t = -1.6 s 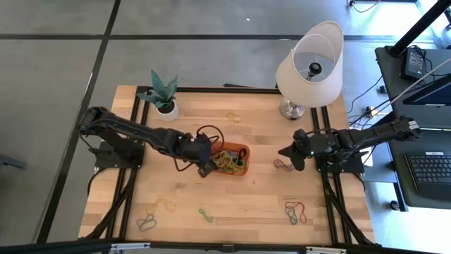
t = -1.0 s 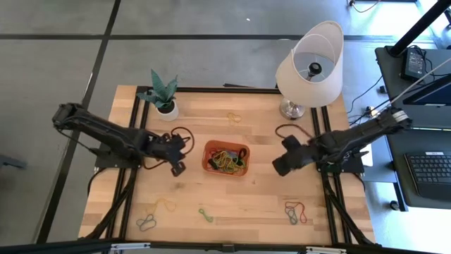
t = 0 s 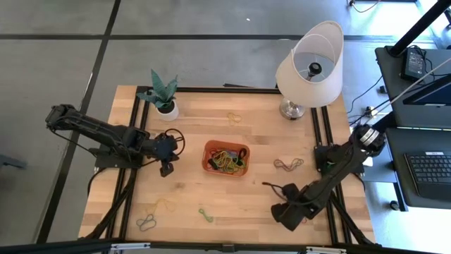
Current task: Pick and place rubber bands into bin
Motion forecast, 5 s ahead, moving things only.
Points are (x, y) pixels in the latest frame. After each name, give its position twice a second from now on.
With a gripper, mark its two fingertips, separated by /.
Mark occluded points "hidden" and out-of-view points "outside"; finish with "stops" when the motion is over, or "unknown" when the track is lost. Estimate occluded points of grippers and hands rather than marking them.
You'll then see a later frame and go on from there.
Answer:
robot's right gripper: (288, 214)/(294, 212) (287, 216)/(297, 213) (290, 221)/(291, 220) (272, 217)/(272, 217) (238, 175)/(238, 175) (225, 150)/(225, 150) (228, 160)/(228, 160) (227, 156)/(227, 156) (222, 161)/(223, 161) (224, 162)/(227, 159) (228, 161)/(233, 155)

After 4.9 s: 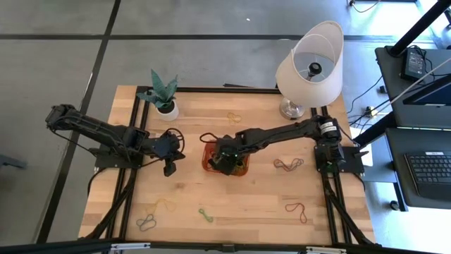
robot's left gripper: (185, 157)/(185, 157) (187, 161)/(187, 161) (192, 169)/(192, 169) (179, 194)/(179, 194) (165, 209)/(165, 209) (153, 217)/(159, 221) (148, 221)/(155, 226) (148, 233)/(152, 235) (162, 232)/(162, 232) (194, 209)/(194, 209) (224, 172)/(224, 172)
robot's right gripper: (227, 163)/(233, 157) (242, 159)/(245, 154) (277, 163)/(278, 158) (281, 164)/(282, 159) (281, 163)/(282, 158) (280, 161)/(281, 156) stops

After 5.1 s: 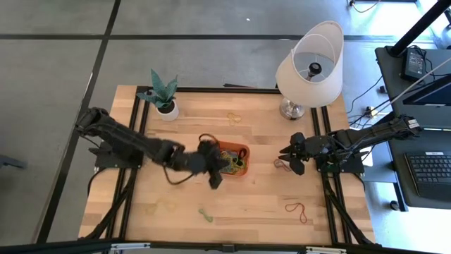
robot's left gripper: (229, 164)/(229, 164) (227, 145)/(227, 145) (217, 160)/(217, 160) (217, 158)/(219, 160) (217, 154)/(220, 158) (200, 149)/(200, 149) (190, 143)/(190, 143) stops
robot's right gripper: (279, 158)/(280, 153) (278, 158)/(280, 153) (277, 159)/(279, 154) (277, 159)/(278, 154) (275, 159)/(276, 154) (266, 151)/(267, 146) (235, 123)/(235, 122) (227, 114)/(229, 111) (226, 117)/(237, 109) (228, 126)/(239, 118) (231, 127)/(234, 124)

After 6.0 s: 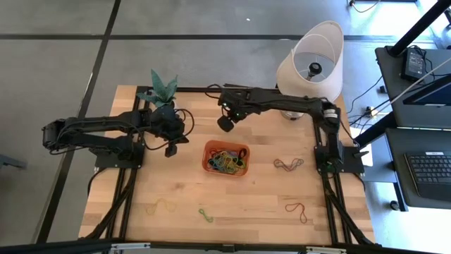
robot's left gripper: (189, 142)/(189, 142) (189, 142)/(189, 142) (190, 141)/(190, 141) (190, 141)/(190, 141) (190, 141)/(190, 141) (192, 136)/(192, 136) (196, 137)/(196, 137) (206, 155)/(206, 156) (212, 187)/(210, 193) (203, 205)/(199, 212) (201, 211)/(200, 213)
robot's right gripper: (231, 118)/(231, 118) (228, 141)/(228, 141) (235, 157)/(235, 157) (226, 164)/(226, 164) (231, 166)/(233, 162) (244, 158)/(245, 156) (271, 160)/(272, 160) (284, 162)/(284, 161) (291, 160)/(291, 160) stops

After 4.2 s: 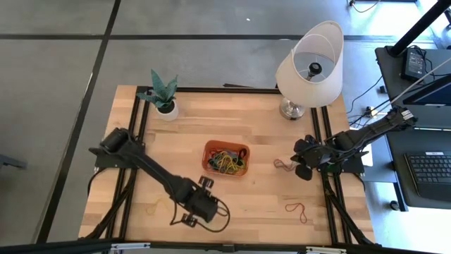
robot's left gripper: (207, 200)/(204, 206) (203, 208)/(199, 214) (200, 212)/(200, 212) (216, 174)/(216, 175) (219, 163)/(219, 163) (214, 158)/(214, 158) (213, 157)/(216, 159) (209, 151)/(213, 153) (206, 155)/(206, 155) (194, 160)/(194, 160) (185, 156)/(185, 156)
robot's right gripper: (291, 160)/(291, 160) (291, 160)/(291, 160) (291, 159)/(291, 159) (290, 159)/(290, 158) (289, 159)/(290, 158) (289, 159)/(290, 158) (289, 159)/(290, 158) (289, 158)/(289, 158) (284, 160)/(284, 159) (277, 162)/(277, 162) (285, 161)/(286, 160)

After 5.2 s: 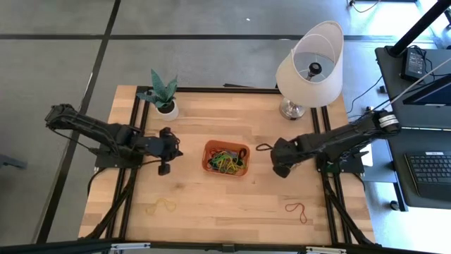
red rubber band: (283, 165) (283, 165) hidden hidden hidden hidden (256, 146) hidden hidden hidden hidden
robot's right gripper: (285, 160)/(287, 158) (277, 160)/(280, 157) (278, 162)/(279, 159) (282, 158)/(282, 158) (298, 153)/(298, 153) (296, 137)/(296, 137) (261, 140)/(261, 140) (240, 154)/(240, 154) (236, 160)/(236, 160) (233, 162)/(233, 161) (229, 164)/(231, 159)

